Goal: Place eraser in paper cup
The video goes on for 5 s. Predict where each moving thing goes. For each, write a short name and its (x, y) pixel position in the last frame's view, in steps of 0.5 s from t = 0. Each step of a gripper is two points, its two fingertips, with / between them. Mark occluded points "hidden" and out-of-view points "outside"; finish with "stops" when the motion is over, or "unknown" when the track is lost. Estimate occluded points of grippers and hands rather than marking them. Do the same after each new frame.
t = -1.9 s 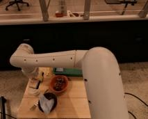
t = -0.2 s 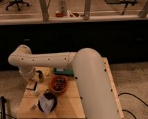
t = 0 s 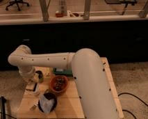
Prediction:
whiteboard eraser: (31, 85) (30, 87) (29, 88) (29, 88) (29, 88) (30, 88) (31, 88) stops
robot gripper: (28, 83)/(37, 82) (26, 85)/(36, 85) (25, 86)/(34, 85) (25, 86)/(35, 86) (25, 86)/(35, 86) (22, 86)/(38, 85) (20, 84)/(40, 84) (20, 84)/(40, 83) (20, 83)/(40, 82) (19, 82)/(40, 81) (19, 81)/(39, 81)

